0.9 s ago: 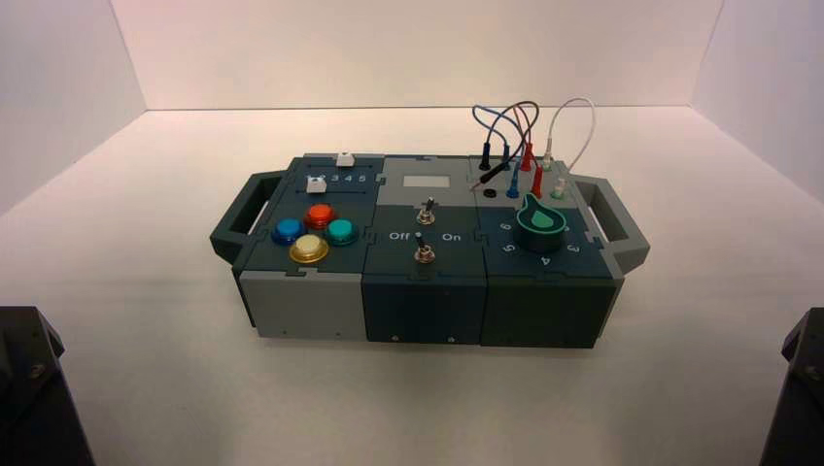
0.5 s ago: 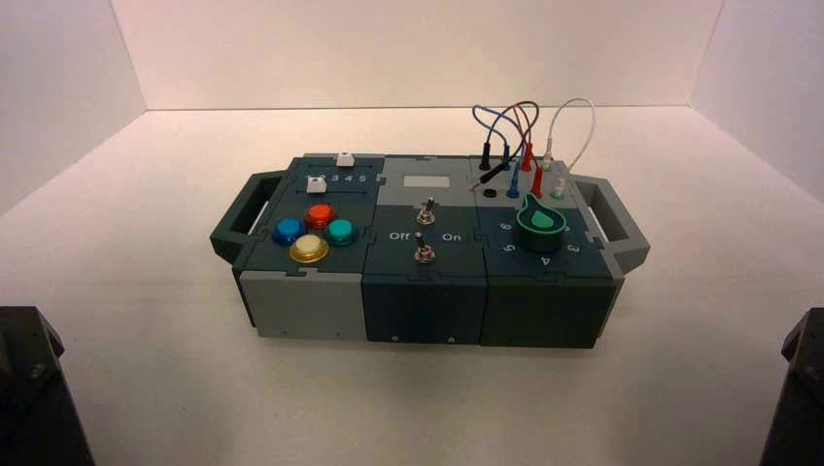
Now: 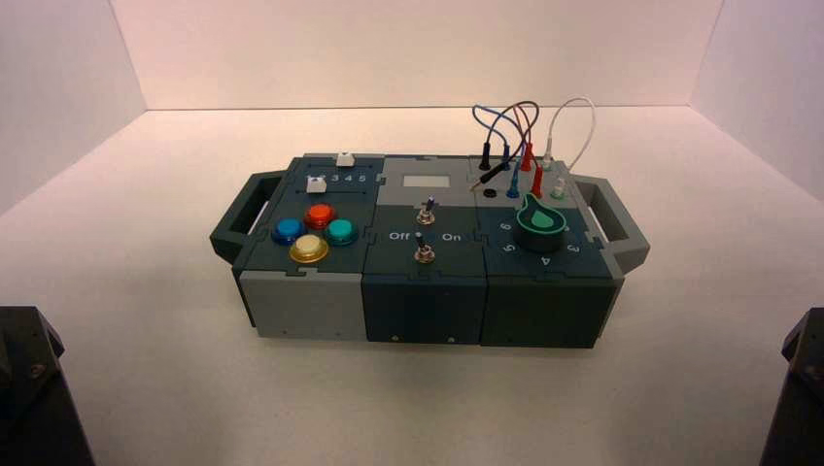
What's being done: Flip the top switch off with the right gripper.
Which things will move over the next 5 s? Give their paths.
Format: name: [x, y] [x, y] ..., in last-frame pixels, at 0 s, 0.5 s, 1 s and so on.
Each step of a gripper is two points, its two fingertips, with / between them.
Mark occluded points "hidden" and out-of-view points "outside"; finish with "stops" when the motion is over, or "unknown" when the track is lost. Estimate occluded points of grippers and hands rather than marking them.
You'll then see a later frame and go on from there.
left gripper: outside [214, 70]/[220, 67] [230, 137]/[236, 135] [241, 192]/[247, 189] [244, 223]/[251, 221] [251, 220]/[257, 219] stops
right gripper: outside outside outside [545, 88]/[550, 94] [532, 92]/[539, 99] [520, 148]/[527, 154] [498, 169]/[505, 175] [477, 199]/[483, 203] [462, 218]/[469, 220] [435, 216]/[442, 219] [431, 212]/[438, 215]

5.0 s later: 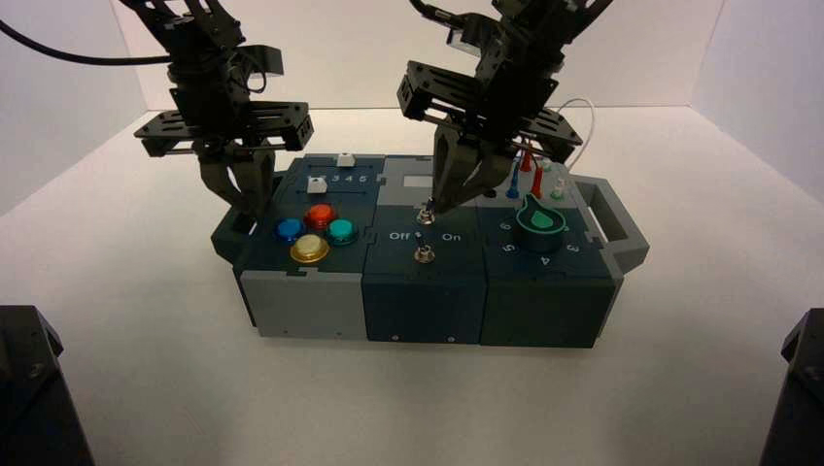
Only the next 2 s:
right gripper: [431, 212]/[438, 215] [429, 210]/[436, 212] [425, 206]/[431, 208] [426, 206]/[432, 208] [455, 224]/[461, 227]

